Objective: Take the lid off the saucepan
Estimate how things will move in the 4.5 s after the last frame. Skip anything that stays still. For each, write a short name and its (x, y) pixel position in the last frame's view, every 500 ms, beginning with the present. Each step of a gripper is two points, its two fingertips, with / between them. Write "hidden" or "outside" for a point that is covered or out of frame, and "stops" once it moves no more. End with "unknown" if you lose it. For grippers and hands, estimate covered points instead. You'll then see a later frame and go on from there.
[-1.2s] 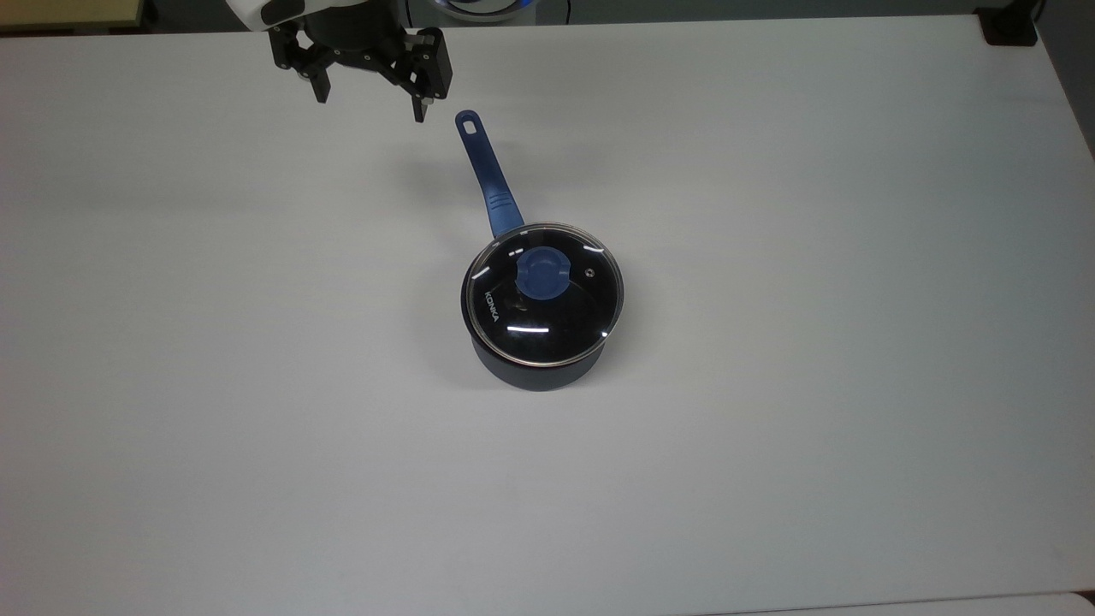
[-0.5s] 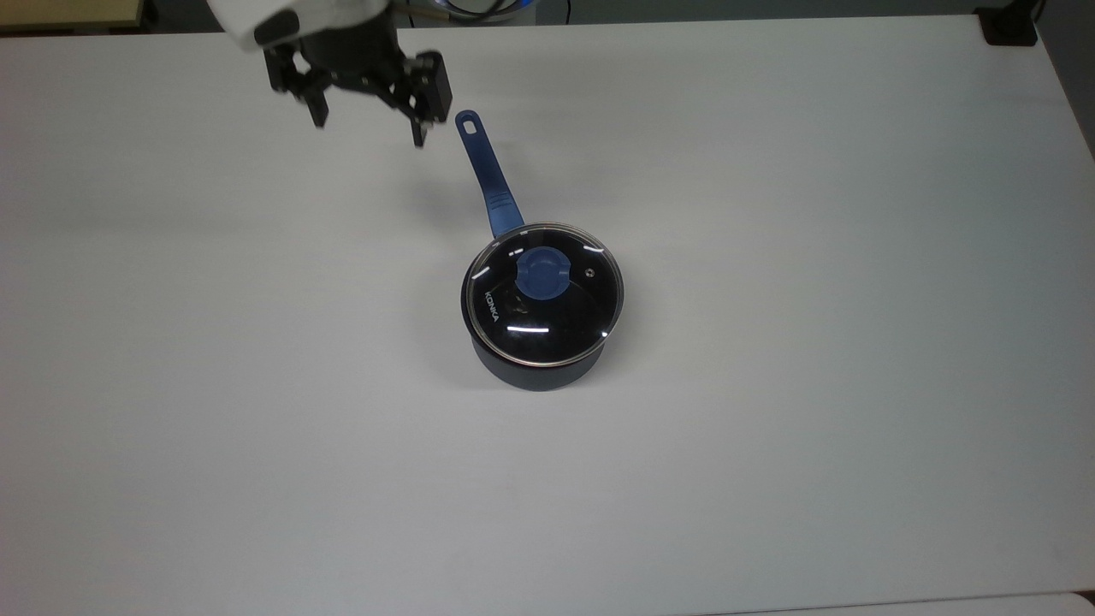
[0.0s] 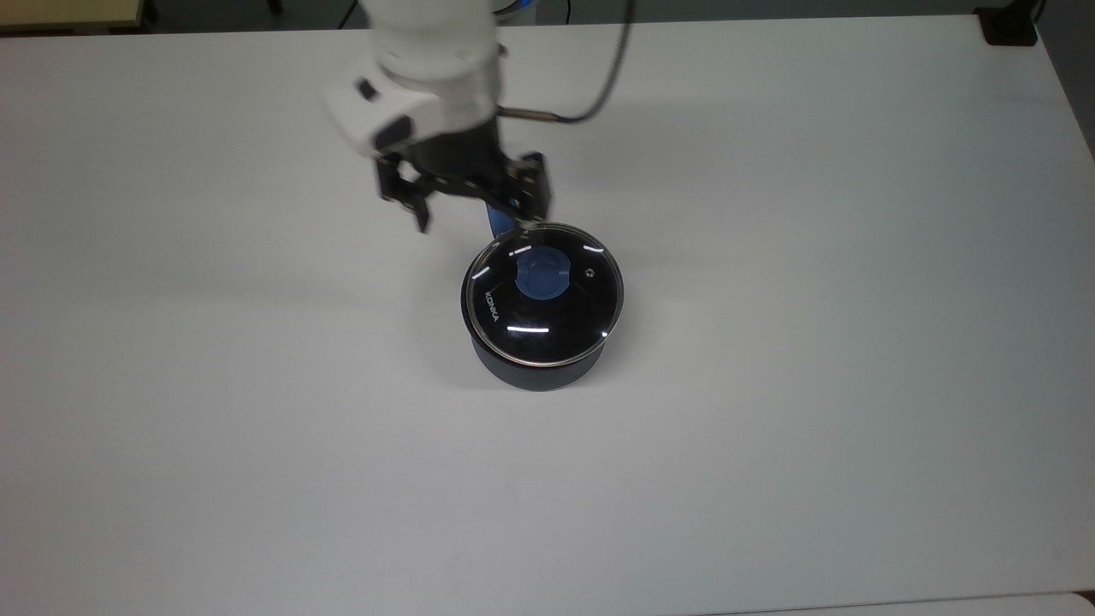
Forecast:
glass lid with blue knob: (542, 293) (542, 293) (543, 293) (547, 272) (592, 200) (643, 151) (631, 163) (630, 187) stops
black two-finger gripper: (423, 231)/(522, 245) (496, 274)/(587, 275) (505, 274)/(581, 274) (514, 254)/(577, 252) (563, 187)/(625, 179) (622, 145)/(677, 130) (612, 157)/(663, 144) (609, 179)/(660, 168) (600, 156)/(675, 151) (459, 99)/(554, 108)

